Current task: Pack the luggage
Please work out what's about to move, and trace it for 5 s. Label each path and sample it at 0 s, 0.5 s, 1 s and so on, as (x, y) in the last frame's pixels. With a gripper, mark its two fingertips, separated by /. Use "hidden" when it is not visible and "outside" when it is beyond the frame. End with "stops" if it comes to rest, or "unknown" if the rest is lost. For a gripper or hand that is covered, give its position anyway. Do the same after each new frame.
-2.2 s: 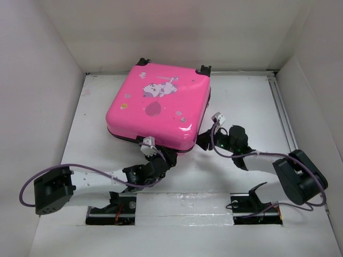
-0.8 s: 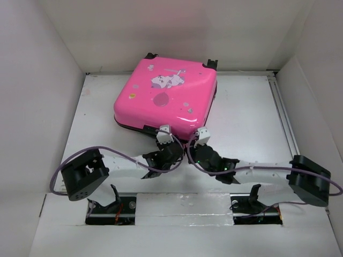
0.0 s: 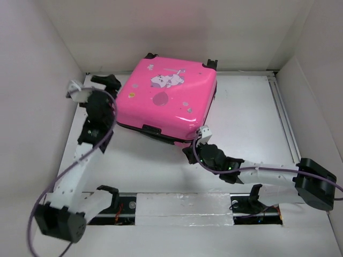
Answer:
pink hard-shell suitcase: (167, 100) (167, 100) (181, 107) (182, 113) (183, 114) (182, 111) (182, 106) (185, 102) (185, 102) (186, 101) (186, 99)
robot's left gripper: (103, 91)/(112, 76) (114, 103)/(121, 91) (131, 105)/(138, 95) (139, 111)/(148, 104) (127, 104)/(137, 93) (127, 121)/(133, 112) (136, 133)/(144, 126) (138, 123)/(149, 113) (139, 127)/(147, 120) (157, 141)/(162, 138) (166, 144)/(170, 142)
robot's right gripper: (182, 150)/(182, 150) (183, 150)/(183, 150) (157, 150)/(157, 150) (148, 154)/(148, 154) (199, 109)/(199, 109) (230, 115)/(230, 115) (213, 80)/(214, 80) (220, 78)/(225, 78) (202, 150)/(205, 147) (195, 145)/(199, 143) (193, 143)/(193, 143)

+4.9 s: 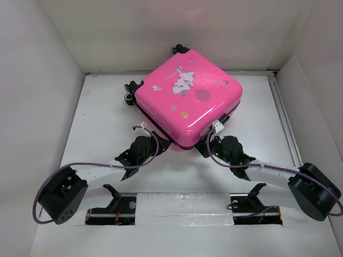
pink hard-shell suitcase: (186, 99) (188, 97) (189, 96) (189, 95) (189, 95) (189, 95) (189, 95) (188, 94) (189, 96) (192, 94) (194, 104)
robot's left gripper: (165, 143)/(169, 141) (170, 144)/(174, 142) (165, 133)/(173, 129) (168, 141)/(175, 138) (173, 143)/(179, 141) (174, 144)/(180, 142) (175, 142)/(181, 141) (176, 141)/(181, 139) (176, 146)/(182, 145) (171, 147)/(180, 144) (125, 111)/(133, 97)
robot's right gripper: (193, 144)/(193, 144) (180, 166)/(180, 166) (178, 161)/(178, 161) (200, 142)/(205, 141) (212, 134)/(216, 133) (209, 134)/(214, 132) (207, 133)/(209, 132) (204, 132)/(204, 132) (199, 146)/(199, 146) (189, 145)/(189, 145) (193, 160)/(193, 160)

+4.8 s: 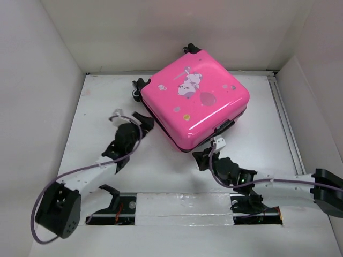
pink hard-shell suitcase: (193, 100) (196, 109) (196, 109) (195, 109) (186, 106) (176, 103) (175, 99) (191, 95) (197, 93) stops
robot's left gripper: (141, 129)/(154, 118) (132, 99)/(136, 84) (141, 93)/(142, 81) (137, 88)/(138, 81) (106, 105)/(108, 98) (106, 115)/(109, 107) (116, 118)/(119, 111) (152, 116)/(153, 116) (148, 124)/(157, 117) (159, 127)/(169, 122) (162, 130)/(171, 126)
robot's right gripper: (192, 154)/(192, 154) (191, 166)/(191, 166) (189, 167)/(189, 167) (190, 163)/(190, 163) (206, 137)/(206, 137) (197, 158)/(197, 158) (191, 136)/(191, 136) (188, 143)/(188, 143) (231, 123)/(238, 125) (232, 120)/(238, 121) (231, 116)/(236, 117)

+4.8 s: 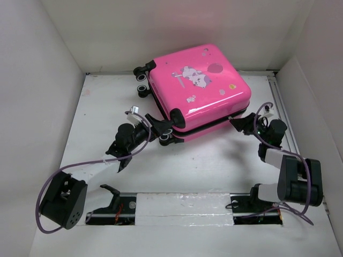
pink hard-shell suitcase: (197, 93) (197, 93) (197, 93) (197, 93) (197, 93) (197, 93) (199, 94) (204, 96) stops
robot's left gripper: (162, 129)/(171, 124) (163, 133)/(172, 128) (165, 133)/(173, 129) (166, 133)/(172, 130) (166, 133)/(172, 130) (168, 130)/(173, 128) (173, 131)/(178, 129) (187, 140)/(193, 139) (164, 119)/(177, 113) (135, 91)/(142, 76) (146, 88)/(147, 78)
robot's right gripper: (231, 119)/(236, 120) (231, 115)/(234, 115) (231, 115)/(234, 116) (231, 118)/(234, 119) (229, 118)/(231, 119) (228, 118)/(228, 118) (210, 132)/(210, 132) (184, 143)/(184, 143) (184, 143)/(184, 143) (184, 144)/(184, 144) (181, 145)/(181, 145)

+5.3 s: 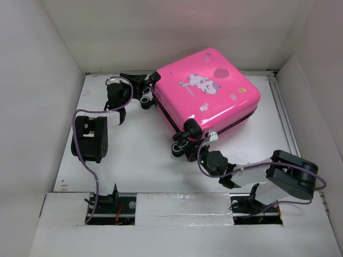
pink hard-shell suitcase: (204, 97) (204, 97) (193, 96) (180, 95) (186, 94) (191, 94) stops
robot's left gripper: (145, 86)/(146, 75) (145, 84)/(145, 77) (135, 105)/(136, 99) (143, 127)/(146, 123) (165, 128)/(170, 125) (165, 128)/(170, 125) (174, 132)/(179, 129) (174, 130)/(184, 127) (162, 148)/(167, 147) (174, 148)/(184, 149) (174, 142)/(186, 142)
robot's right gripper: (181, 145)/(181, 145) (181, 145)/(181, 145) (198, 145)/(198, 145) (199, 132)/(199, 132) (170, 138)/(170, 138) (161, 138)/(161, 138) (162, 139)/(162, 139) (164, 154)/(170, 153) (171, 163)/(180, 158) (186, 155)/(201, 150) (182, 139)/(200, 133)

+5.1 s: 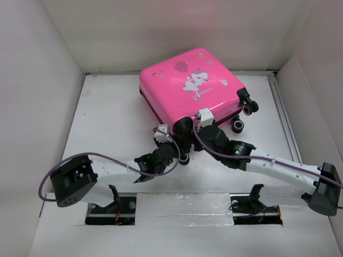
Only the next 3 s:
pink hard-shell suitcase: (192, 95) (193, 94) (194, 93) (195, 93) (194, 97) (191, 103) (188, 108)
robot's left gripper: (174, 141)/(185, 141) (177, 139)/(182, 139) (173, 136)/(175, 136) (154, 128)/(156, 127) (138, 127)/(149, 120) (125, 123)/(139, 114) (129, 127)/(141, 122)
robot's right gripper: (182, 139)/(199, 133) (182, 139)/(195, 134) (183, 136)/(194, 132) (188, 138)/(199, 133) (185, 142)/(196, 136) (166, 158)/(176, 151) (188, 148)/(201, 135)

